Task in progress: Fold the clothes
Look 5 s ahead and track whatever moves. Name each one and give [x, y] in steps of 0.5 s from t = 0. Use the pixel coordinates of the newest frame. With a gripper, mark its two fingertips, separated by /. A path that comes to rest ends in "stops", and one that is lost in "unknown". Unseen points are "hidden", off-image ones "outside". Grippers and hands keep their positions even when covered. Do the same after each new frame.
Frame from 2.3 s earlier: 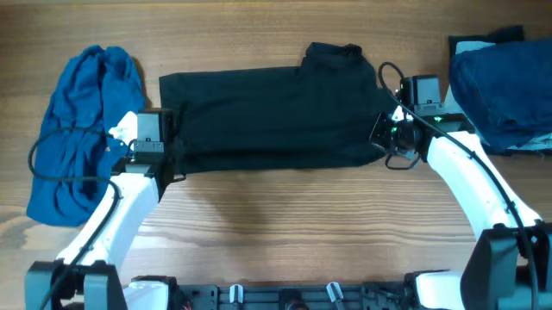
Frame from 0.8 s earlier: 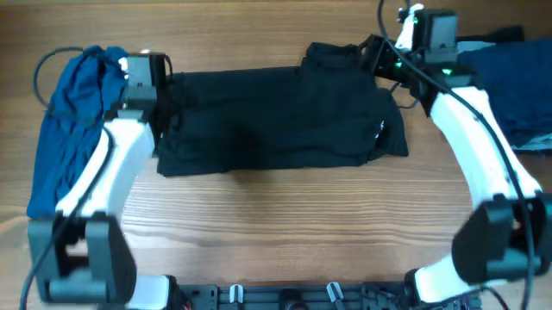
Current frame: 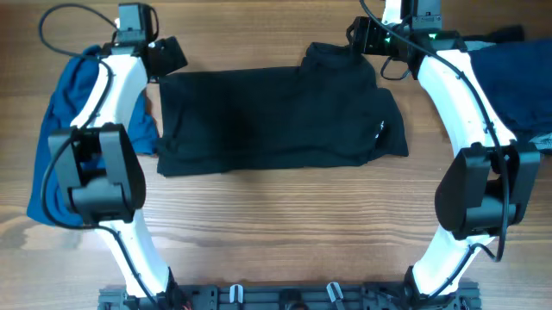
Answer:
robot's left gripper: [139, 70]/[174, 55] [146, 71]/[178, 63] [162, 78]/[172, 76] [169, 79]/[169, 79] [180, 77]/[180, 77] [178, 77]/[179, 77] [167, 73]/[167, 73] stops
robot's right gripper: [350, 33]/[381, 35] [350, 35]/[381, 38] [351, 35]/[383, 39] [353, 41]/[381, 44] [343, 49]/[366, 53] [349, 49]/[355, 51] [373, 44]/[373, 44] [395, 41]/[395, 41] [352, 34]/[371, 35] [350, 56]/[371, 57] [362, 64]/[362, 64]

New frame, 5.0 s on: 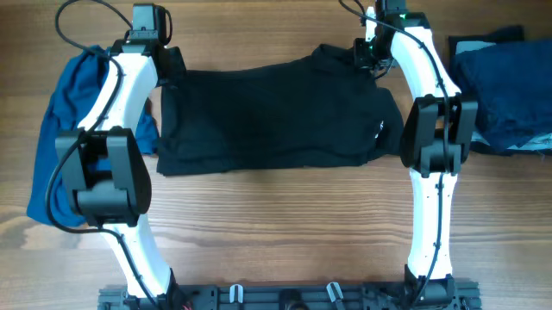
black t-shirt: [285, 116] [284, 115] [283, 115] [285, 121] [286, 126] [287, 128] stops
robot's left gripper: [165, 71]/[165, 71] [164, 65]/[164, 65] [162, 72]/[162, 72] [163, 89]/[163, 89] [161, 98]/[165, 98] [148, 105]/[163, 101] [148, 120]/[173, 112] [162, 139]/[186, 131] [163, 138]/[184, 131] [157, 131]/[187, 127] [157, 126]/[187, 122]
robot's right gripper: [362, 64]/[362, 64] [366, 55]/[366, 55] [372, 61]/[372, 61] [392, 84]/[392, 84] [391, 92]/[391, 92] [384, 94]/[400, 96] [385, 81]/[411, 85] [365, 60]/[401, 63] stops

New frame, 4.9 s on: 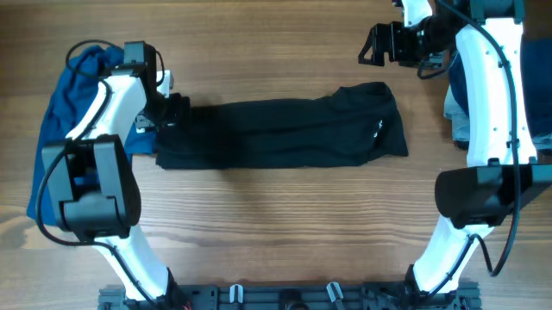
black t-shirt: [288, 131] [288, 131] [289, 131] [275, 131] [273, 130] [289, 129] [299, 128] stops
robot's left gripper: [156, 124]/[187, 120] [159, 135]/[189, 132] [180, 131]/[180, 131] [161, 131]/[161, 131] [157, 119]/[157, 119] [222, 97]/[222, 97] [254, 106]/[254, 106] [251, 108]/[272, 107] [252, 106]/[276, 105] [228, 101]/[255, 96] [232, 107]/[259, 102]
robot's right gripper: [361, 59]/[399, 62] [361, 59]/[399, 62] [361, 59]/[399, 62] [361, 58]/[399, 61] [361, 58]/[399, 61] [360, 57]/[400, 60] [360, 57]/[400, 60] [361, 58]/[401, 60] [362, 58]/[403, 60] [356, 104]/[390, 111] [350, 121]/[383, 128]

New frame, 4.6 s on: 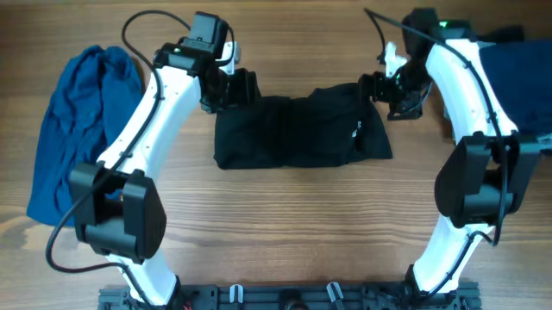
black t-shirt: [301, 129] [301, 129] [315, 127] [329, 125] [311, 127] [293, 126] [276, 133] stops
robot's left gripper: [232, 103]/[259, 99] [232, 106]/[259, 102] [232, 106]/[259, 102] [232, 107]/[258, 103] [233, 107]/[257, 103] [189, 79]/[217, 72] [175, 77]/[204, 69] [145, 76]/[174, 65] [145, 76]/[174, 65] [140, 78]/[169, 66] [127, 79]/[157, 65]
robot's right gripper: [354, 111]/[388, 118] [351, 124]/[383, 131] [369, 129]/[370, 129] [389, 113]/[389, 113] [327, 111]/[328, 111] [298, 105]/[299, 105] [269, 122]/[270, 121] [225, 153]/[252, 141] [262, 113]/[298, 103] [279, 117]/[297, 112] [286, 134]/[297, 132]

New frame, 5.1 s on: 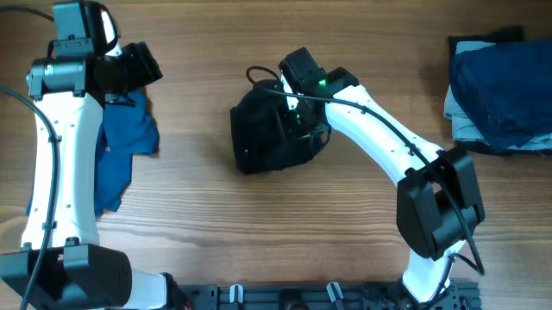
black t-shirt: [277, 128] [277, 128] [276, 128] [276, 128] [275, 128] [273, 128] [271, 131] [267, 133] [264, 136] [263, 135] [264, 131]
robot's right gripper: [281, 134]/[298, 130] [273, 139]/[299, 139] [270, 124]/[275, 125] [275, 134]/[302, 139] [274, 126]/[295, 132] [273, 116]/[274, 116] [219, 121]/[219, 121] [210, 122]/[241, 120] [239, 101]/[263, 94] [227, 126]/[227, 126] [241, 94]/[245, 94]

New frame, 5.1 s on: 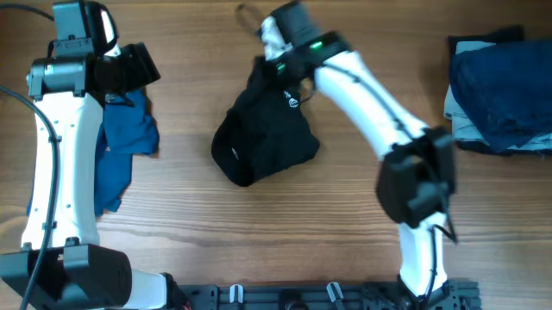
black t-shirt: [264, 130] [264, 133] [264, 133] [264, 133] [264, 133] [264, 133] [254, 135] [274, 112] [305, 74] [375, 31] [437, 19]
robot's left gripper: [122, 79]/[154, 66] [127, 84]/[159, 71] [136, 95]/[168, 82] [144, 97]/[175, 83] [152, 101]/[182, 88] stops
robot's right gripper: [252, 81]/[260, 81] [294, 89]/[330, 89] [311, 109]/[337, 112] [305, 113]/[328, 115] [284, 112]/[309, 111] [280, 117]/[305, 119] [272, 125]/[275, 127] [273, 113]/[274, 114] [320, 52]/[321, 52] [402, 2]/[403, 3] [532, 11]/[532, 13]

